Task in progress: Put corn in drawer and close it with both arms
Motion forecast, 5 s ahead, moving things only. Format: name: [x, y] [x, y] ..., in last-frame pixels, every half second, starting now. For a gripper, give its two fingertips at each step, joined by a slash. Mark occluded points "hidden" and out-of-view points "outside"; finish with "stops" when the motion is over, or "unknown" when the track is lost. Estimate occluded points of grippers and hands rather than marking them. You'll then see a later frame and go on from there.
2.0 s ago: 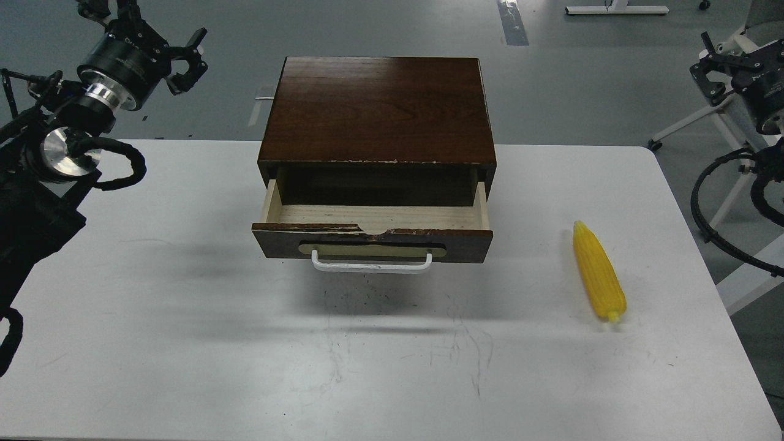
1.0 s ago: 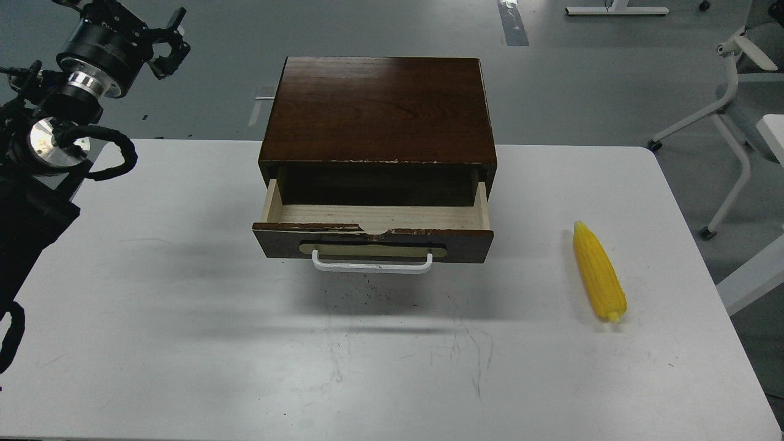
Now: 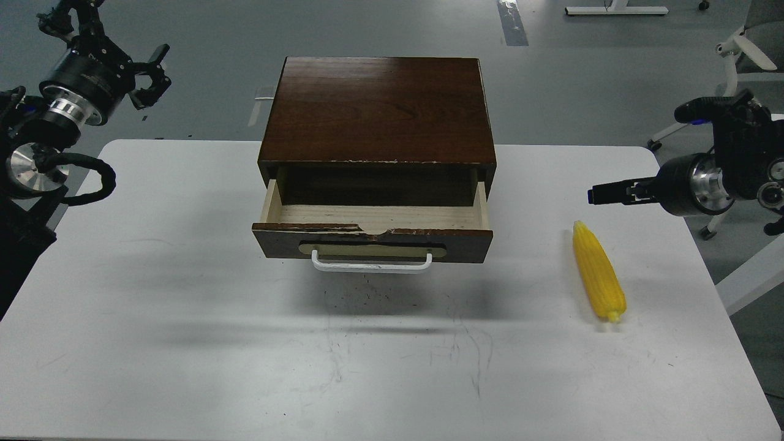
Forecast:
yellow corn cob: [599, 271] [599, 271] [599, 271] [599, 271] [594, 267] [629, 122] [503, 65] [411, 142] [388, 181] [381, 204] [379, 203]
robot's left gripper: outside/[161, 43] [106, 0]/[160, 51] [107, 15]/[159, 64] [104, 21]/[156, 69] [101, 22]/[153, 71] [101, 15]/[153, 65] [71, 7]/[127, 58] [56, 6]/[113, 58] [47, 6]/[105, 58] [34, 4]/[95, 56] outside/[94, 52]
robot's right gripper: [593, 201]/[641, 199] [602, 225]/[648, 227] [573, 239]/[617, 241] [564, 248]/[596, 249] [575, 244]/[581, 244] [621, 77]/[621, 77] [456, 31]/[457, 30] [366, 144]/[366, 144] [352, 193]/[356, 174] [354, 204]/[362, 169] [292, 108]/[334, 64]

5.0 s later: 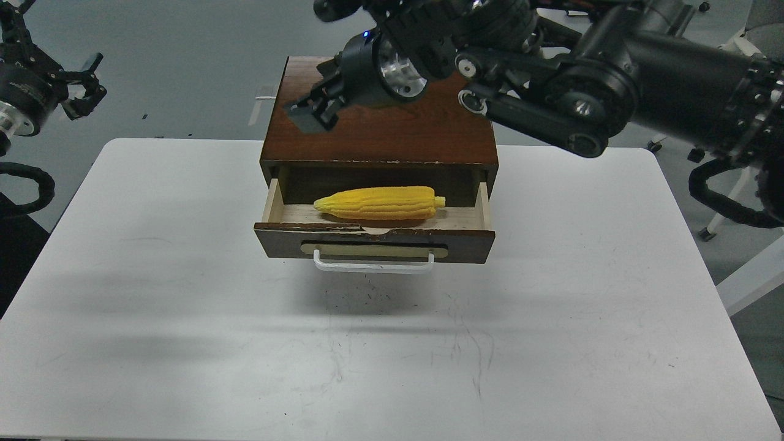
robot's left gripper: outside/[94, 52] outside/[119, 0] outside/[226, 11] [325, 134]/[298, 138] [356, 202]/[328, 189] [350, 254]/[326, 239] [348, 267]/[324, 253] [349, 272]/[349, 272] [372, 301]/[372, 301] [364, 292]/[364, 292] [355, 280]/[355, 280]
robot's right gripper: [291, 103]/[334, 61] outside outside [743, 0]/[676, 45] [750, 1]/[681, 43] [738, 8]/[671, 49] [689, 16]/[627, 55] [695, 14]/[632, 53] [704, 18]/[640, 55] stops

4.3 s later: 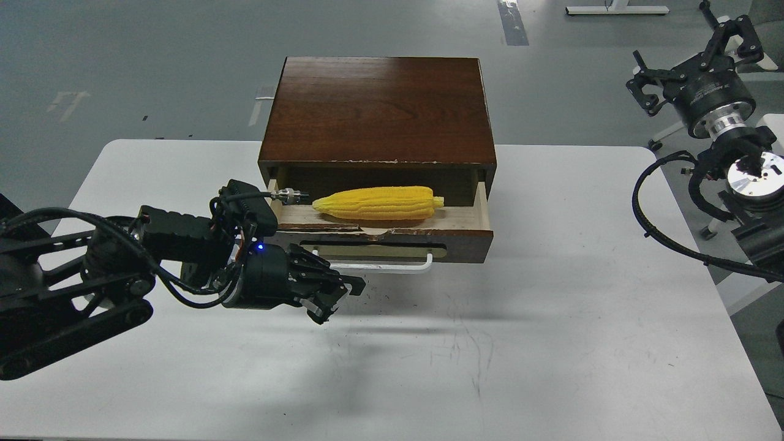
yellow corn cob: [379, 203] [378, 197] [378, 190] [377, 184] [378, 177] [379, 174] [379, 170] hidden hidden hidden hidden
wooden drawer with white handle: [374, 218] [374, 212] [375, 206] [375, 200] [376, 192] [376, 187] [378, 184] [378, 176] [377, 170] stops
robot's left gripper: [365, 294]/[365, 294] [357, 285]/[357, 285] [350, 266]/[350, 266] [343, 259]/[343, 259] [334, 244]/[334, 244] [331, 241]/[331, 241] [335, 235]/[335, 235] [333, 228]/[333, 228] [331, 216]/[331, 216] [333, 213]/[333, 213] [340, 204]/[340, 204]

